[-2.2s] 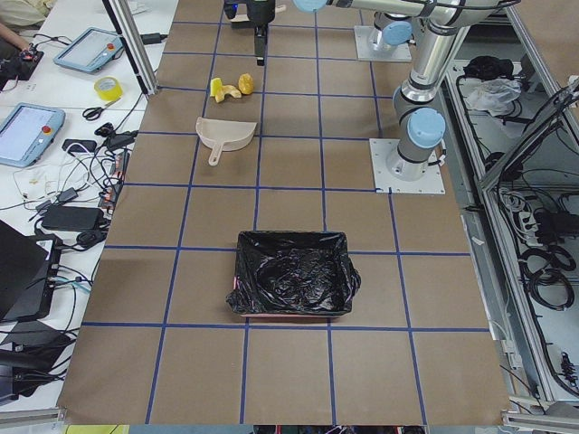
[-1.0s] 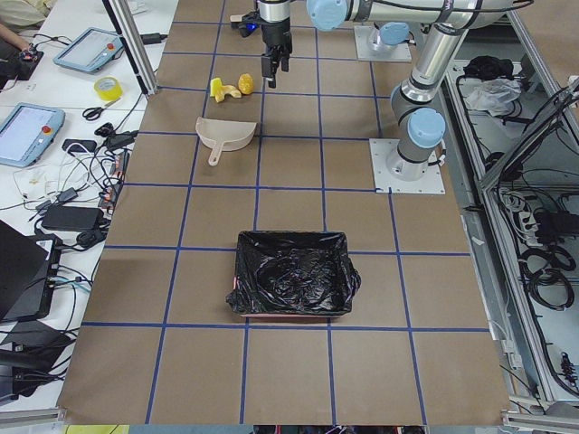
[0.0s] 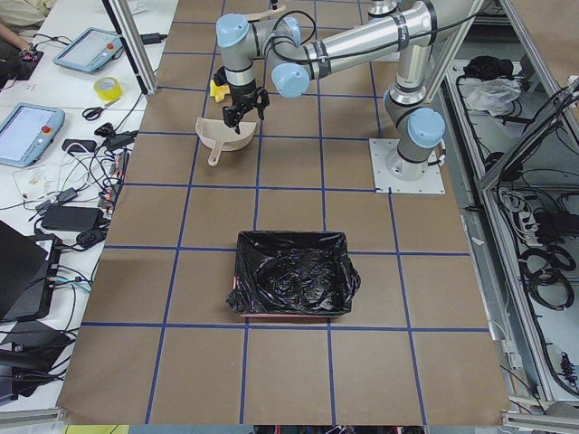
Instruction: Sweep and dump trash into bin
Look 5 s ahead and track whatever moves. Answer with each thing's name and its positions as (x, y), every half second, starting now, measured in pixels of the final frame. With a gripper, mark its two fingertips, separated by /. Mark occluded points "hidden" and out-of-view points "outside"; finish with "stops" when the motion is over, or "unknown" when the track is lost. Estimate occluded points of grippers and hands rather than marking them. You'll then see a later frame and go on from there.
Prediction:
beige hand brush with black bristles: (252, 18) (252, 18) (252, 18) (252, 18) (252, 16) (251, 14) (250, 18) (250, 28) (250, 39) (251, 54) (254, 70)
robot's left gripper: (241, 132)/(262, 118) (217, 146)/(242, 140) (202, 148)/(228, 149) (200, 149)/(225, 151) (205, 154)/(229, 156) (209, 155)/(227, 156) (213, 155)/(222, 155) stops
robot's right gripper: (273, 11)/(268, 1) (279, 17)/(274, 8) (280, 18)/(275, 10) (279, 17)/(276, 10) (278, 15)/(276, 11) (278, 13)/(276, 10) (274, 7)/(273, 4) (271, 13)/(270, 9) (276, 44)/(277, 39) (282, 70)/(284, 66) (280, 82)/(282, 78)

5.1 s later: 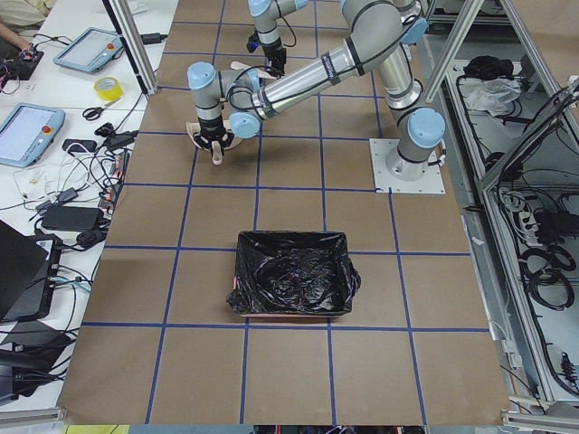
beige dustpan: (216, 137) (217, 136) (217, 135) (217, 134) (218, 134) (218, 133) (218, 132) (218, 131) (218, 129) (220, 135) (237, 173)
beige hand brush with black bristles: (254, 72) hidden hidden hidden hidden hidden hidden hidden hidden (238, 19) (245, 12)
yellow-brown potato: hidden hidden hidden hidden hidden hidden hidden hidden hidden (234, 130) (255, 174)
robot's left gripper: (214, 155)/(222, 154) (214, 154)/(222, 154) (214, 155)/(223, 154) (214, 153)/(223, 153) (215, 152)/(223, 152) (215, 152)/(223, 152) (215, 152)/(223, 151) (215, 151)/(223, 150) (213, 147)/(222, 146) (217, 165)/(227, 164) (232, 209)/(242, 209)
robot's right gripper: (279, 83)/(282, 79) (272, 88)/(275, 84) (269, 89)/(270, 85) (268, 90)/(269, 86) (268, 98)/(268, 94) (268, 111)/(268, 107) (269, 118)/(269, 113) (263, 84)/(264, 79) (260, 37)/(261, 33) (265, 10)/(265, 7) (270, 7)/(270, 4)

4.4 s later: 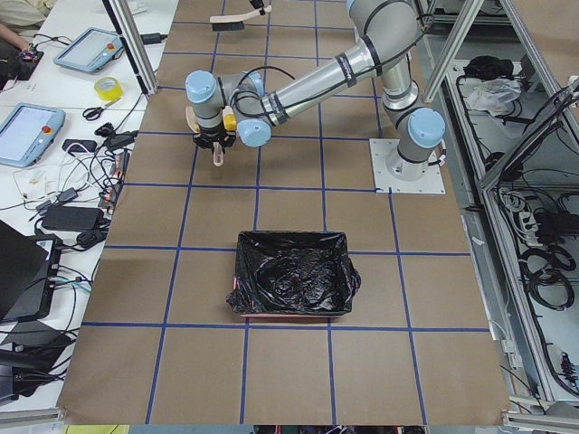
beige dustpan: (217, 128) (234, 165) (264, 215) (284, 252) (288, 270) (292, 289) (295, 291) (298, 289) (300, 279) (298, 251) (294, 220)
beige hand brush with black bristles: (236, 20) (243, 13) (248, 13) stops
yellow-brown potato: (230, 121) (251, 165) (287, 220) (307, 257) (305, 272) (303, 287) (311, 286) (321, 280) (328, 277) stops
curved bread piece: hidden hidden hidden hidden hidden (281, 285) (291, 277) (303, 266) (312, 258) stops
yellow and green sponge: hidden hidden (269, 219) hidden hidden hidden hidden hidden (307, 267) stops
robot's left gripper: (215, 158)/(225, 157) (228, 199)/(238, 199) (251, 254)/(263, 257) (262, 305)/(274, 310) (249, 319)/(260, 326) (241, 307)/(251, 316) (252, 294)/(261, 303) (259, 285)/(268, 295) (261, 273)/(270, 283) (263, 263)/(272, 273) (252, 222)/(262, 231)
robot's right gripper: (264, 13)/(264, 9) (269, 7)/(269, 3) (272, 10)/(272, 7) (273, 13)/(273, 10) (272, 15)/(272, 8) (269, 10)/(269, 1) outside outside outside outside outside

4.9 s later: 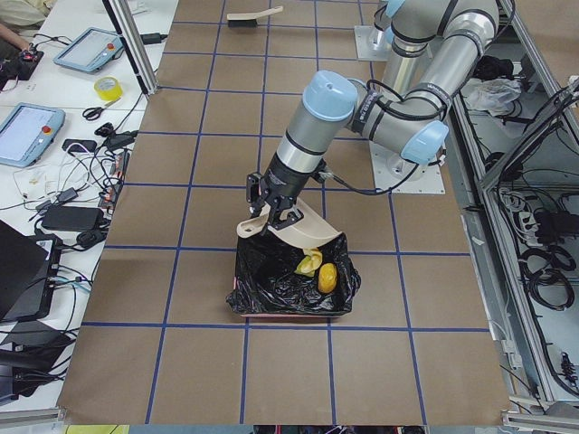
beige dustpan: (297, 225) (270, 172) (245, 122) (236, 122) (227, 123) (225, 125) (227, 129) stops
robot's left gripper: (254, 227)/(264, 237) (232, 171)/(242, 179) (219, 145)/(230, 149) (213, 142)/(222, 143) (207, 141)/(215, 142) (209, 151)/(218, 151) (211, 151)/(220, 152) (213, 151)/(225, 152) (198, 117)/(219, 117) (205, 68)/(227, 65) (225, 44)/(244, 36)

